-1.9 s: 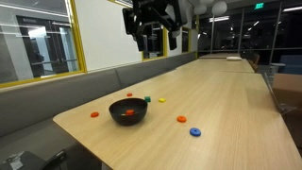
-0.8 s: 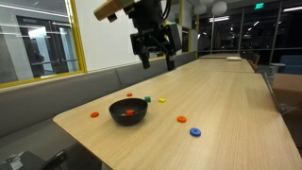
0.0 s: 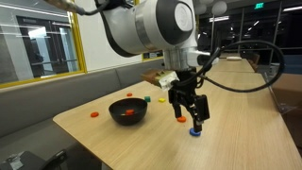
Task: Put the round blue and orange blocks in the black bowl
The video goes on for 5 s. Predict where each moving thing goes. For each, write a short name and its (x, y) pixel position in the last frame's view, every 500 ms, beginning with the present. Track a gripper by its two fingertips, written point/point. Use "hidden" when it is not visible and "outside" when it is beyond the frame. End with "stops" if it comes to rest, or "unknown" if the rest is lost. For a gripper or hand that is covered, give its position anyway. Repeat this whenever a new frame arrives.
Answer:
round blue block: (195, 132) (195, 132) (195, 132) (195, 132) (195, 131) (194, 131) (193, 131) (179, 118) (162, 103) (144, 101) (129, 103)
gripper: (197, 131)/(179, 118) (196, 139)/(182, 126) (205, 137)/(190, 123) (205, 137)/(190, 123) (202, 139)/(188, 124) (202, 139)/(190, 127) (199, 136)/(192, 129) (188, 126)/(181, 120) (166, 103)/(160, 99) (144, 98)/(138, 95) (133, 103)/(127, 100)

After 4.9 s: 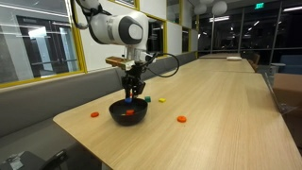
round blue block: (129, 101) (129, 114) stops
gripper: (134, 102)/(128, 99) (132, 106)/(123, 101) (138, 103)/(126, 97) (163, 99)/(150, 93) (184, 113)/(169, 105) (186, 124)/(171, 115) (192, 125)/(177, 116) (190, 125)/(175, 115) (189, 124)/(174, 115) (191, 124)/(176, 115) (192, 125)/(177, 116)

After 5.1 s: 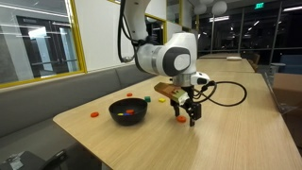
round orange block: (182, 119) (184, 120) (173, 112) (159, 100) (147, 101) (136, 107) (124, 113) stops
gripper: (192, 125)/(178, 117) (189, 122)/(182, 118) (186, 117)/(179, 114) (168, 102)/(162, 100) (146, 95)/(140, 93) (131, 98)/(125, 96) (129, 103)/(121, 100) (135, 101)/(121, 97) (142, 78)/(126, 78) (145, 53)/(126, 56) (143, 40)/(120, 44)

